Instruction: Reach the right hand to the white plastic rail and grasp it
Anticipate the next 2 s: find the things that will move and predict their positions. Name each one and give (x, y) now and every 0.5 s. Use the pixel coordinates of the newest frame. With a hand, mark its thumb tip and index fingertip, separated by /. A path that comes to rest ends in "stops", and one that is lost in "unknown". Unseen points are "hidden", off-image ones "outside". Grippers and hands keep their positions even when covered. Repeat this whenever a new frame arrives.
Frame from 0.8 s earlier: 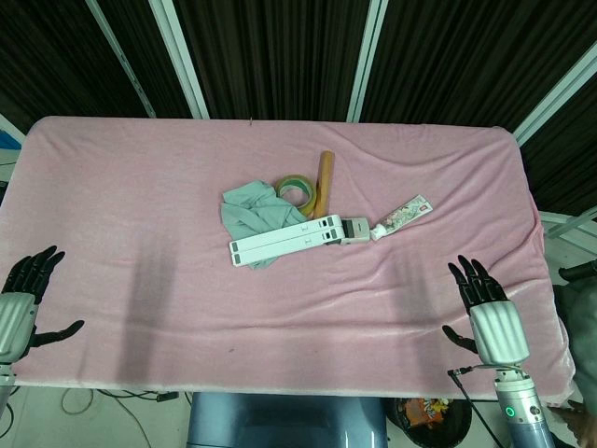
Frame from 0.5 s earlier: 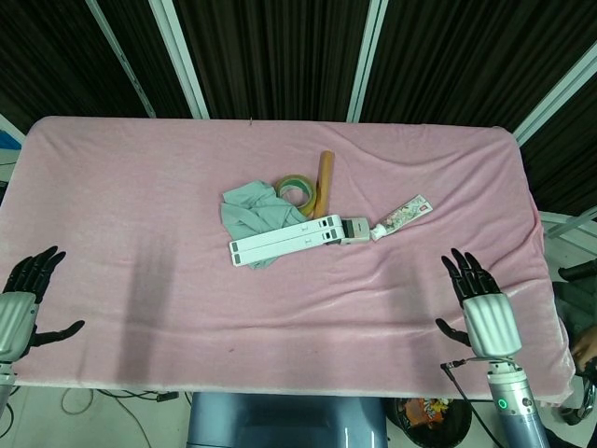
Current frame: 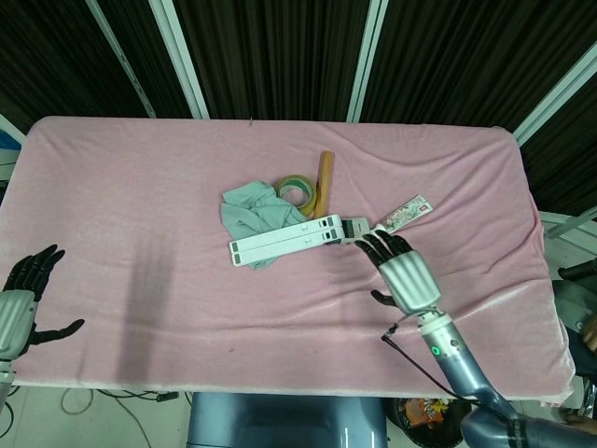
right robot hand: (372, 292)/(355, 242) (313, 273)/(287, 232) (302, 260)/(276, 222) (300, 262)/(278, 227) (298, 264)/(279, 231)

